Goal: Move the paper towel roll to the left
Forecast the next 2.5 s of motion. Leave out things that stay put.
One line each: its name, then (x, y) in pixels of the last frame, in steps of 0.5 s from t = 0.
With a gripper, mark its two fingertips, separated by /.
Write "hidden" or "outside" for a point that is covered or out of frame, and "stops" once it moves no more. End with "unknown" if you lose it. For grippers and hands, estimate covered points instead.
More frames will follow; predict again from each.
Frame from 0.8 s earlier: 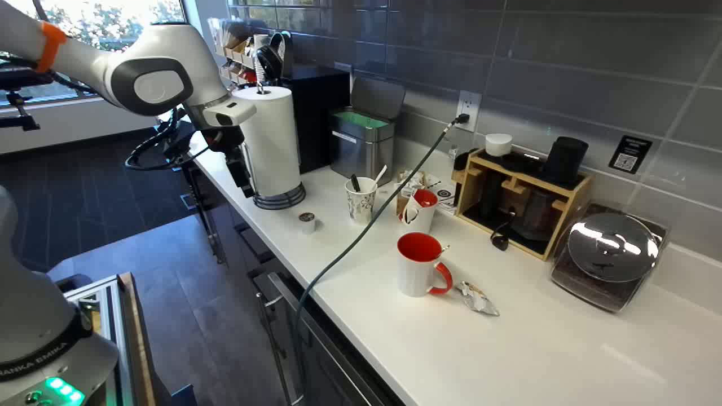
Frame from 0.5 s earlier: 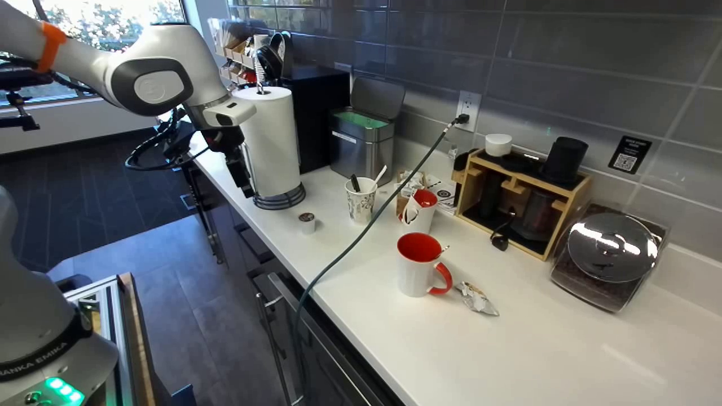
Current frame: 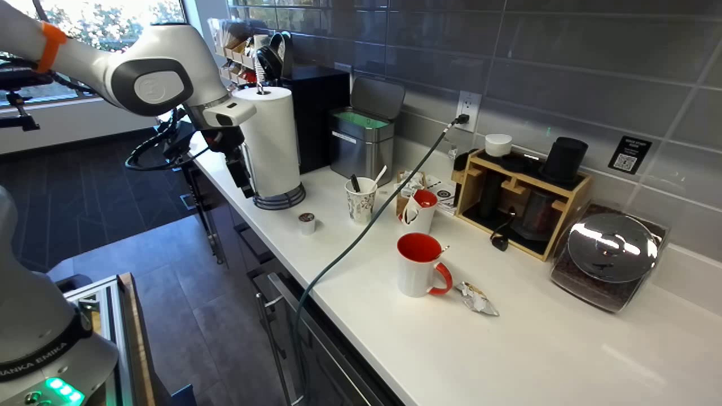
gripper: (252, 196)/(247, 180) (253, 190)/(248, 174) (244, 145)/(237, 134) (242, 93)/(228, 89) (249, 66)/(223, 69) (255, 65)/(227, 70)

